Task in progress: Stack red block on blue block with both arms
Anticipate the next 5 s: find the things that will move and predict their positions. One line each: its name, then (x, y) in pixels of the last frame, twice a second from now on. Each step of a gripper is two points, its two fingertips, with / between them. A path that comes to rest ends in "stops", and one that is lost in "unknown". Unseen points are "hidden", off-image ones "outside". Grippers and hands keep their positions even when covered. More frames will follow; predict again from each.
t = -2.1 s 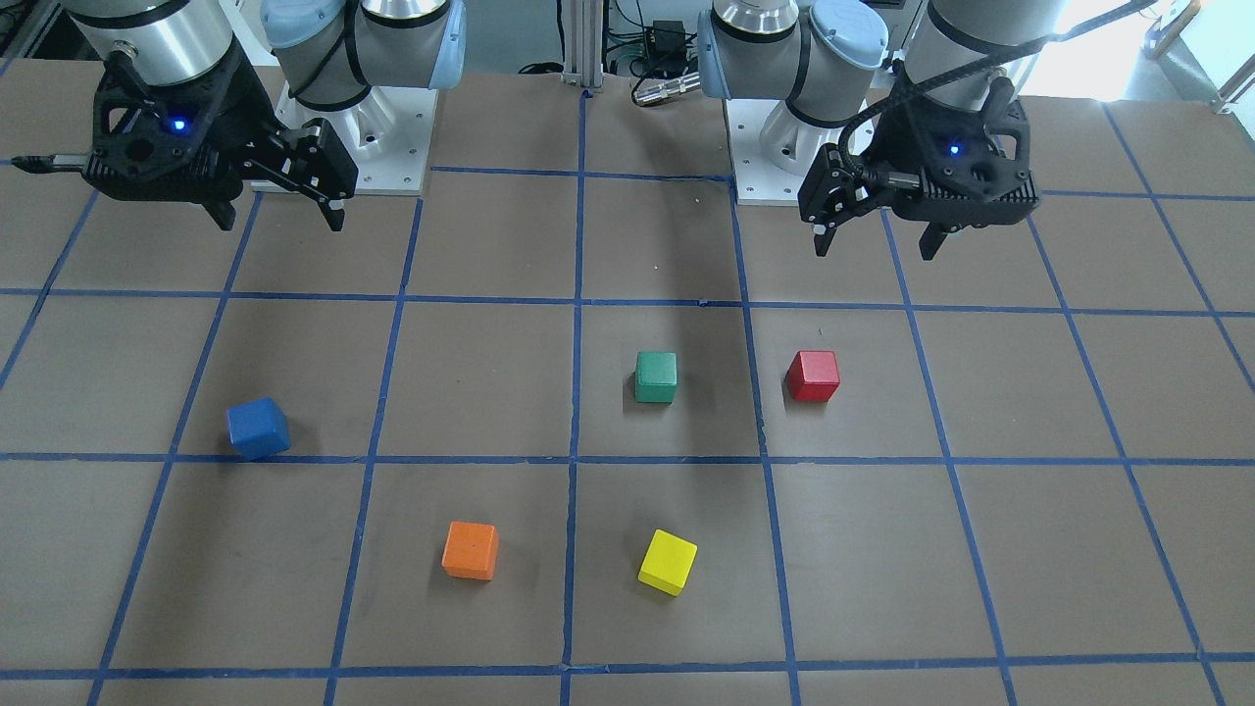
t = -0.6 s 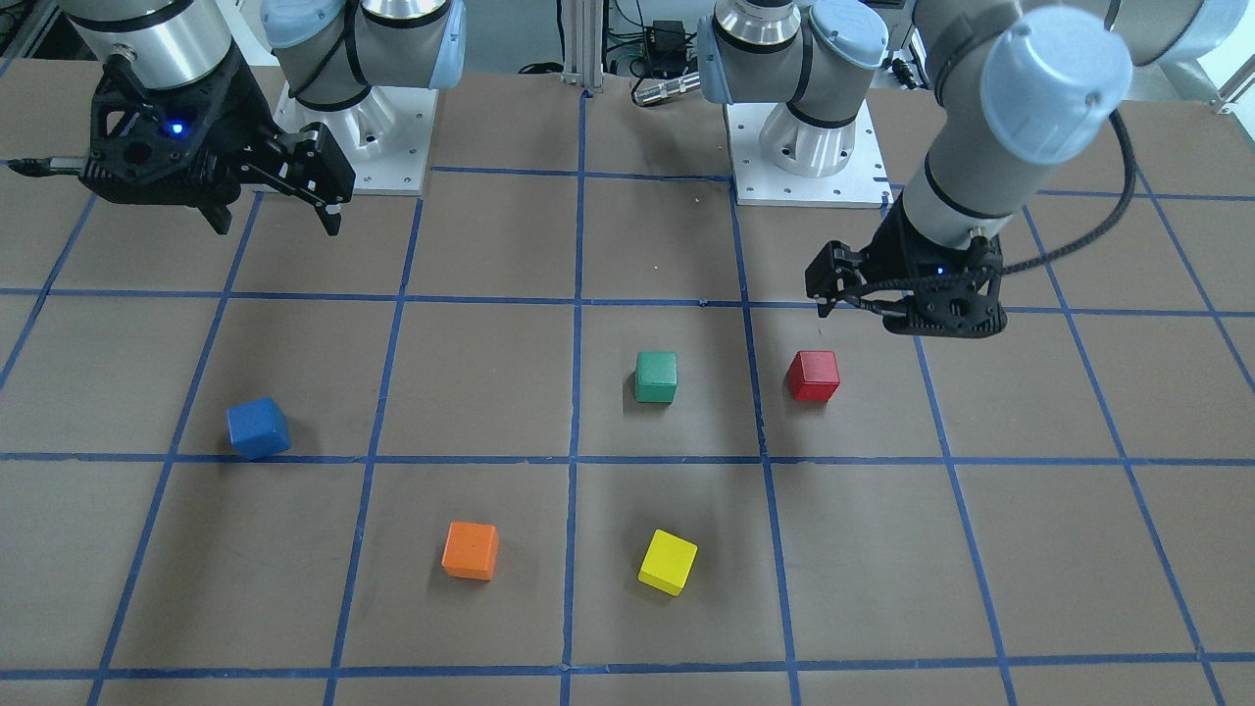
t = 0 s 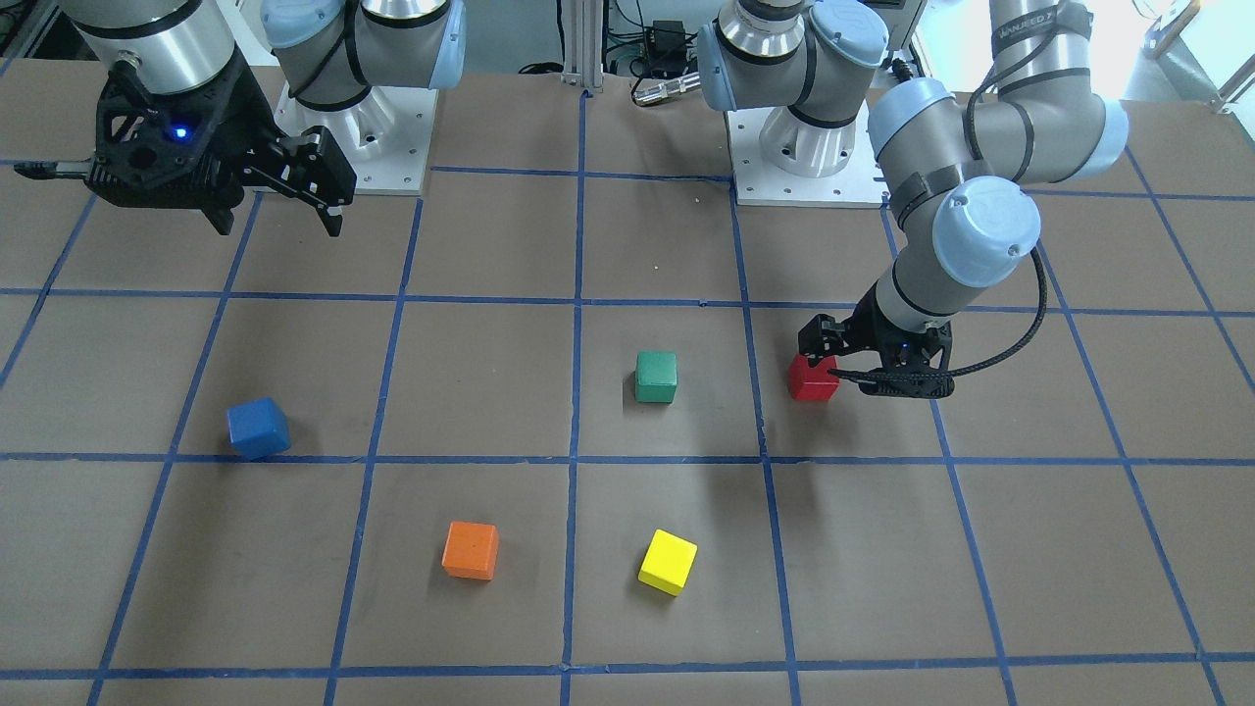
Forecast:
red block: (814, 377) (814, 377) (810, 377) (759, 386) (707, 395) (641, 402) (583, 421) (559, 440) stops
robot's left gripper: (882, 362)/(815, 359) (859, 373)/(796, 371) (850, 369)/(789, 366) (832, 382)/(794, 379) (773, 393)/(731, 389) (644, 392)/(601, 387) (600, 418)/(559, 413) (590, 435)/(530, 429) (663, 420)/(581, 412) (800, 339)/(710, 321) (895, 253)/(799, 245)
robot's right gripper: (334, 230)/(234, 228) (336, 231)/(237, 228) (336, 231)/(237, 228) (336, 231)/(237, 229) (336, 232)/(237, 229) (336, 231)/(237, 229) (336, 229)/(237, 226) (339, 233)/(240, 231) (342, 243)/(245, 241) (354, 302)/(259, 301) (461, 369)/(371, 375)

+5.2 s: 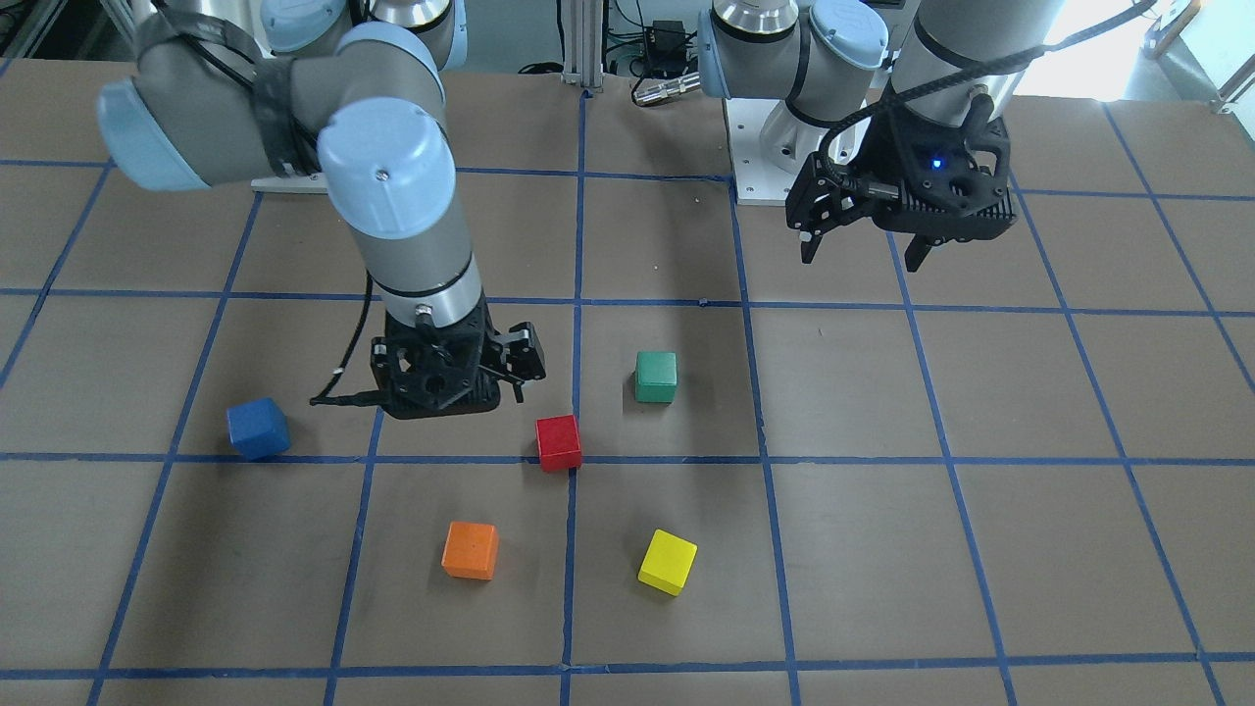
red block: (559, 443) (559, 443) (559, 443) (559, 443) (559, 443) (499, 412) (416, 389) (348, 395) (281, 401) (245, 405) (244, 409)
robot's right gripper: (515, 393)/(430, 402) (576, 411)/(500, 422) (589, 432)/(516, 445) (586, 431)/(516, 444) (575, 444)/(532, 452) (543, 421)/(499, 427) (394, 378)/(344, 384) (279, 387)/(231, 401) (266, 397)/(219, 413) (270, 400)/(225, 417) (265, 407)/(220, 423)

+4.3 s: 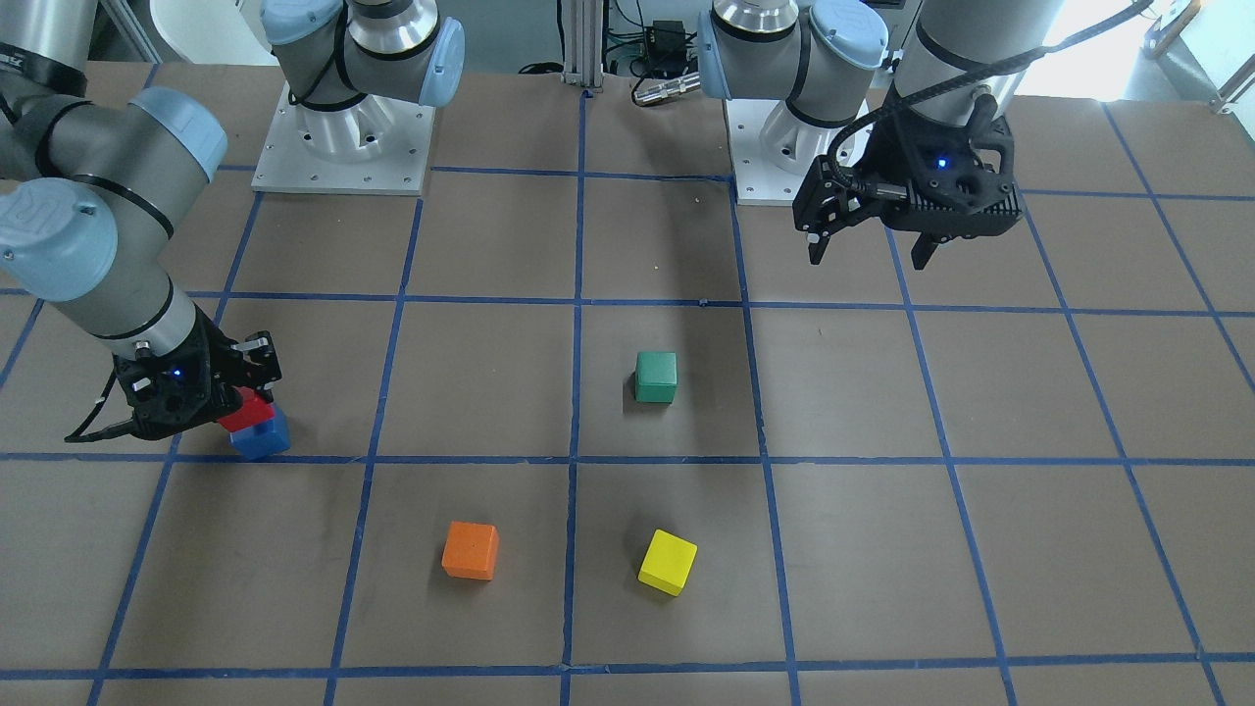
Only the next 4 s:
robot's right gripper: (269, 399)/(223, 416) (269, 403)/(223, 419) (264, 408)/(218, 424) (264, 409)/(218, 424) (267, 406)/(217, 423) (268, 391)/(188, 417) (231, 304)/(134, 324) (326, 255)/(226, 267) (351, 239)/(254, 242)

